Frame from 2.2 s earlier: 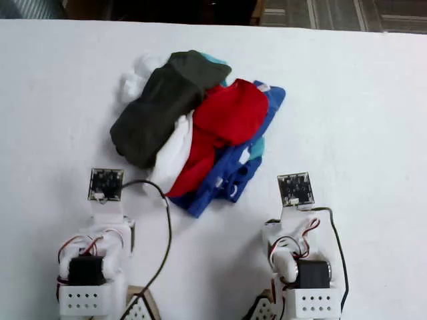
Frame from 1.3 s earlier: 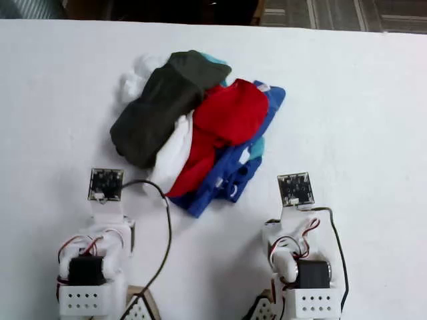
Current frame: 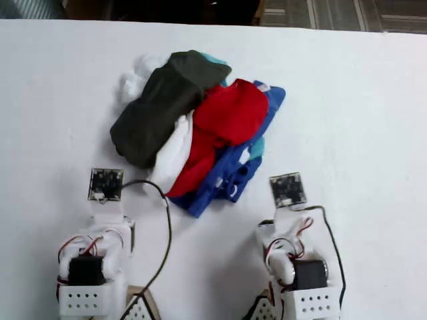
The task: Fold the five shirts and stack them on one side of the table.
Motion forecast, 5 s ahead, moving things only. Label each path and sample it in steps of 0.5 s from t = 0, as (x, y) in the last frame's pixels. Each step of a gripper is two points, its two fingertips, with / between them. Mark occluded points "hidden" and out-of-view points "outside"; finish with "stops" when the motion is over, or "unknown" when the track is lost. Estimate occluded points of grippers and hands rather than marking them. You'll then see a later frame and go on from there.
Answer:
dark green shirt: (165, 105) (165, 105) (165, 105) (165, 105) (165, 105) (165, 105) (165, 105) (165, 105) (165, 105) (166, 106) (148, 104)
red shirt: (218, 130) (218, 130) (218, 130) (218, 130) (218, 130) (218, 130) (218, 130) (218, 130) (218, 130) (212, 132) (186, 131)
white shirt: (159, 124) (159, 124) (159, 124) (159, 124) (159, 124) (159, 124) (159, 124) (159, 124) (159, 124) (158, 124) (150, 122)
left gripper: (107, 230)/(116, 230) (107, 230)/(116, 230) (107, 230)/(116, 230) (107, 230)/(117, 230) (109, 230)/(119, 230) (92, 192)/(102, 193) (67, 160)/(87, 161) (87, 137)/(116, 142) (119, 114)/(156, 126) (148, 115)/(175, 126) (148, 117)/(162, 123)
right gripper: (274, 225)/(284, 223) (239, 227)/(249, 222) (252, 191)/(276, 181) (296, 150)/(337, 138) (364, 136)/(426, 136) (341, 137)/(393, 125) (315, 162)/(361, 145) (309, 173)/(354, 156) (308, 178)/(353, 163) (308, 182)/(352, 167) (308, 185)/(352, 169)

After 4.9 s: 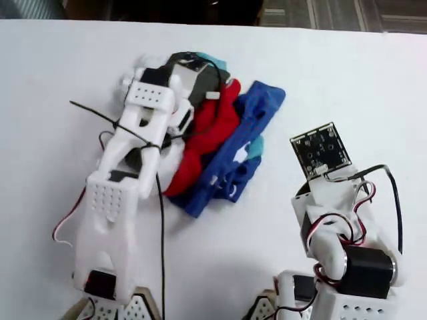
dark green shirt: (167, 107) (72, 92) hidden hidden hidden hidden hidden hidden hidden hidden hidden
red shirt: (206, 134) (107, 118) (38, 137) (24, 147) (25, 153) stops
white shirt: (157, 124) (123, 115) (64, 125) (52, 128) stops
royal blue shirt: (221, 152) (221, 152) (221, 152) (221, 152) (221, 152) (221, 152) (220, 152) (215, 148) (174, 132) (84, 122) (42, 150)
teal shirt: (213, 109) (213, 109) (213, 109) (213, 109) (213, 109) (213, 109) (213, 109) (212, 110) (205, 115) (193, 121) (191, 122)
left gripper: (171, 121)/(186, 129) (57, 101)/(67, 100) outside outside (62, 118)/(96, 114) (146, 145)/(176, 162) (167, 155)/(186, 165) (172, 154)/(183, 159) (103, 118)/(113, 119) (3, 110)/(12, 107) outside

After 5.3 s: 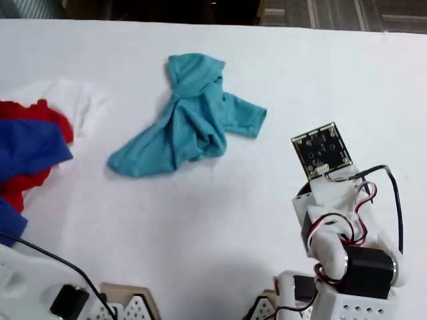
teal shirt: (189, 122) (189, 122) (189, 122) (189, 122) (189, 123) (188, 123) (188, 123) (187, 123) (186, 122) (182, 125) (169, 142)
left gripper: outside outside outside (63, 139)/(94, 136) (79, 148)/(104, 147) (95, 156)/(115, 159) (108, 163)/(123, 167) (110, 160)/(122, 164) (111, 157)/(120, 161) (108, 163)/(114, 166) (87, 203)/(93, 205)
right gripper: (308, 185)/(352, 169) (289, 167)/(329, 152) (271, 149)/(306, 135) (256, 136)/(287, 121) (257, 140)/(288, 124) (258, 143)/(289, 128) (259, 145)/(290, 129) (263, 139)/(294, 125) (266, 134)/(297, 120) (258, 124)/(290, 112) (208, 100)/(236, 89)

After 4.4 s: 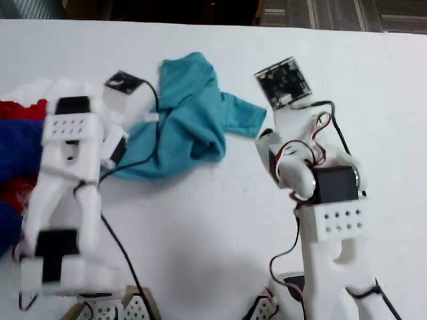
teal shirt: (185, 122) (172, 139) (166, 146) (165, 147) (165, 147) (167, 145) (178, 141) (195, 140) (227, 153) (235, 163) (235, 163)
left gripper: (112, 155)/(119, 158) (91, 195)/(97, 198) (83, 212)/(89, 215) (84, 214)/(90, 217) (84, 214)/(90, 217) (83, 211)/(89, 214) (78, 171)/(94, 174) (78, 142)/(103, 145) (101, 147)/(128, 154) (149, 117)/(175, 127) (158, 131)/(178, 141)
right gripper: (268, 129)/(300, 117) (218, 105)/(247, 94) (183, 103)/(207, 92) (157, 115)/(177, 105) (166, 114)/(173, 111) (171, 99)/(179, 95) (230, 85)/(238, 83) (286, 95)/(294, 94) (320, 185)/(327, 186) (323, 213)/(330, 215) (323, 213)/(330, 215)

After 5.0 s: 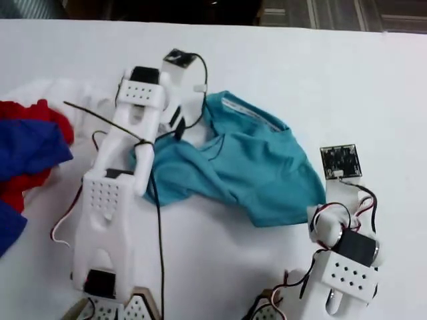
teal shirt: (235, 163) (235, 167) (236, 168) (236, 168) (236, 167) (229, 157) (225, 143) (224, 143) (218, 158) (209, 182) (209, 186)
left gripper: (158, 131)/(178, 141) (158, 142)/(178, 152) (157, 149)/(177, 161) (167, 149)/(186, 159) (175, 148)/(183, 152) (167, 133)/(175, 137) (161, 113)/(169, 116) (133, 103)/(140, 106) (121, 123)/(128, 126) (133, 168)/(140, 172) (134, 172)/(148, 178)
right gripper: (323, 213)/(330, 215) (323, 213)/(330, 215) (323, 213)/(330, 215) (323, 213)/(330, 215) (323, 213)/(330, 215) (326, 201)/(332, 203) (334, 148)/(342, 149) (361, 101)/(370, 103) (363, 99)/(372, 101) (337, 143)/(345, 145) (331, 152)/(339, 153)

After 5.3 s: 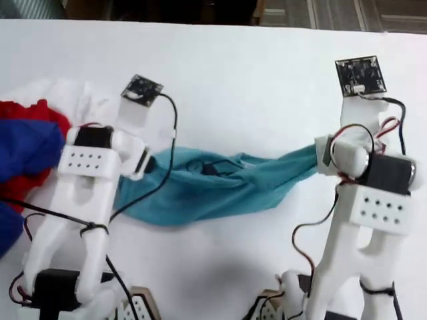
teal shirt: (208, 185) (207, 185) (205, 185) (204, 185) (205, 185) (207, 185) (208, 185) (207, 185) (209, 180) (215, 158) (222, 137)
left gripper: (127, 162)/(150, 173) (127, 159)/(152, 168) (124, 154)/(151, 161) (117, 149)/(143, 156) (124, 158)/(149, 166) (133, 162)/(156, 171) (139, 163)/(157, 173) (142, 153)/(151, 157) (141, 146)/(149, 150) (129, 118)/(137, 122) (118, 90)/(126, 93)
right gripper: (332, 151)/(340, 152) (331, 155)/(339, 156) (330, 158)/(338, 159) (330, 158)/(338, 159) (330, 158)/(338, 159) (330, 158)/(338, 159) (330, 158)/(338, 159) (330, 158)/(338, 159) (335, 149)/(344, 150) (365, 103)/(373, 104) (394, 58)/(403, 59)

